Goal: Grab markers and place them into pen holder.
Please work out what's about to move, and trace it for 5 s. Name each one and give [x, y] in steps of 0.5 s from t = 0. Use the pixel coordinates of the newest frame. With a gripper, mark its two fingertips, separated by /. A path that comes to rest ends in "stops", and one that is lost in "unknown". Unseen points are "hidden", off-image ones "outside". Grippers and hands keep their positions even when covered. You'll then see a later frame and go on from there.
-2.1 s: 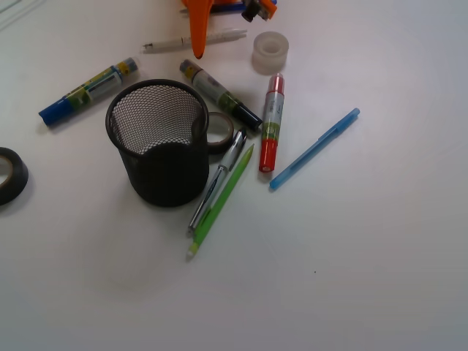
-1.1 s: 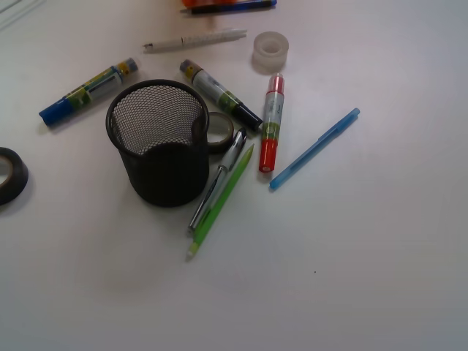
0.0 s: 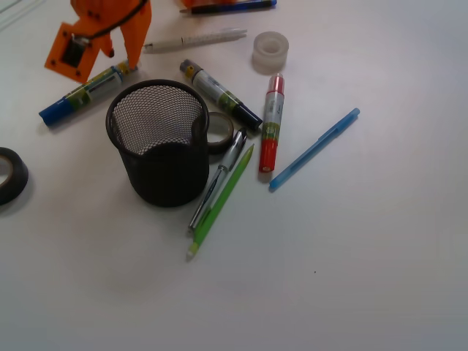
blue-capped marker: [88, 91] [88, 91] [93, 93] [96, 89] [94, 60] [155, 59] [165, 115] [152, 141] [151, 141] [163, 147] [165, 148]
orange robot gripper: [133, 68]/[111, 56] [114, 94]/[82, 72] [108, 105]/[81, 85] [101, 103]/[83, 91] [106, 74]/[80, 65] [174, 75]/[139, 74] [179, 89]/[121, 85] [193, 65]/[114, 54] [218, 48]/[151, 44] [235, 47]/[192, 59] [239, 64]/[203, 81]

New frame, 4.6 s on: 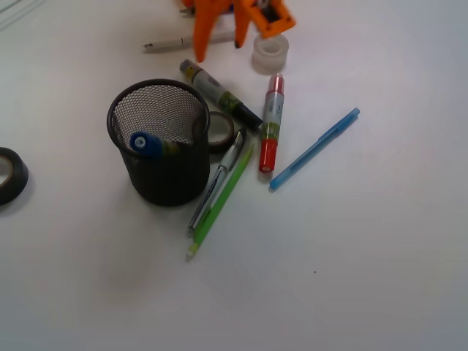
blue-capped marker: [165, 148] [165, 148] [165, 148] [165, 148] [165, 148] [165, 148] [165, 148] [184, 143] [179, 152] stops
black-capped marker: [221, 95] [221, 95] [224, 94] [239, 71] [199, 36] [133, 47] [151, 82] [157, 150] [161, 157] stops
red-capped marker: [272, 123] [272, 123] [275, 123] [285, 123] stops
orange robot gripper: [238, 47]/[200, 61] [239, 68]/[204, 86] [240, 86]/[213, 106] [250, 70]/[232, 86] [211, 38]/[185, 45] [144, 48]/[107, 42] [155, 78]/[108, 72] [181, 59]/[87, 37] [256, 35]/[164, 20] [317, 69]/[251, 63] [316, 118]/[259, 111]

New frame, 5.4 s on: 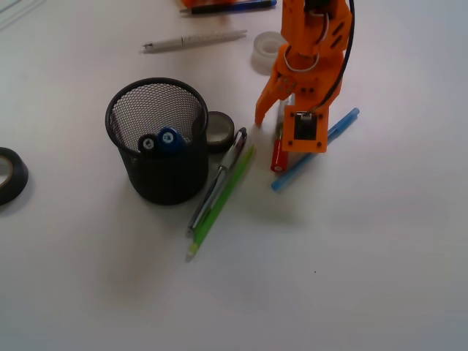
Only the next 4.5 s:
black-capped marker: [162, 157] [162, 157] [162, 157] [162, 157] [162, 157] [162, 157] [165, 156] [171, 154] [163, 154] [163, 154]
red-capped marker: [285, 123] [306, 124] [284, 102] [170, 32] [134, 47] [134, 59] [143, 97] [157, 154] [152, 151] [152, 151]
light blue ballpoint pen: [316, 149] [331, 158] stops
orange robot gripper: [309, 131]/[258, 124] [315, 136]/[295, 135] [297, 113]/[272, 116] [187, 40]/[147, 39] [151, 55]/[113, 56] [150, 66]/[115, 66] [157, 68]/[109, 61] [164, 22]/[87, 0] outside [197, 56]/[196, 54]

